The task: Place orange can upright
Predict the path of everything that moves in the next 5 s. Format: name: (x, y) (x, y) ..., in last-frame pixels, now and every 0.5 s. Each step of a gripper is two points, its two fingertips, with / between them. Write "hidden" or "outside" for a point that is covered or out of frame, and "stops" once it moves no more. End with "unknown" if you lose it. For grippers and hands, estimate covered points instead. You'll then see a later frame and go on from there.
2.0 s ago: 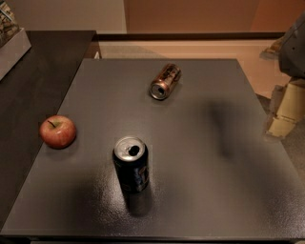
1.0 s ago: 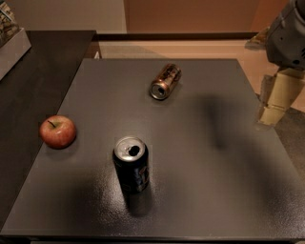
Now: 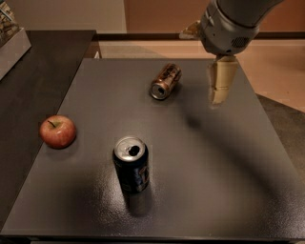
robot gripper: (181, 36)/(215, 106) (155, 39)/(197, 101) (138, 46)/(186, 96) (133, 50)/(187, 91) (135, 51)/(191, 83) (139, 55)/(195, 83) (140, 63)/(197, 87) (141, 71)/(193, 92) (142, 79)/(190, 96) (151, 84)/(177, 94) (152, 80)/(174, 91)

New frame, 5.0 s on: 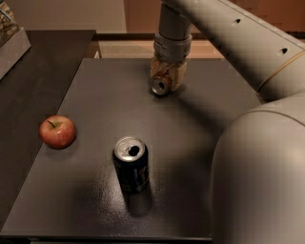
orange can: (167, 78) (167, 67) (165, 57) (162, 59) (159, 61) (156, 65) (152, 72) (150, 78) (148, 82) (147, 86) (146, 88)
robot gripper: (152, 80)/(174, 91) (152, 67)/(170, 81) (152, 50)/(165, 70) (152, 50)/(160, 70) (152, 49)/(155, 70) (151, 51)/(151, 71) (148, 58)/(147, 77) (145, 65)/(145, 83) (144, 69)/(143, 86) (143, 72)/(142, 89) (142, 74)/(142, 91)

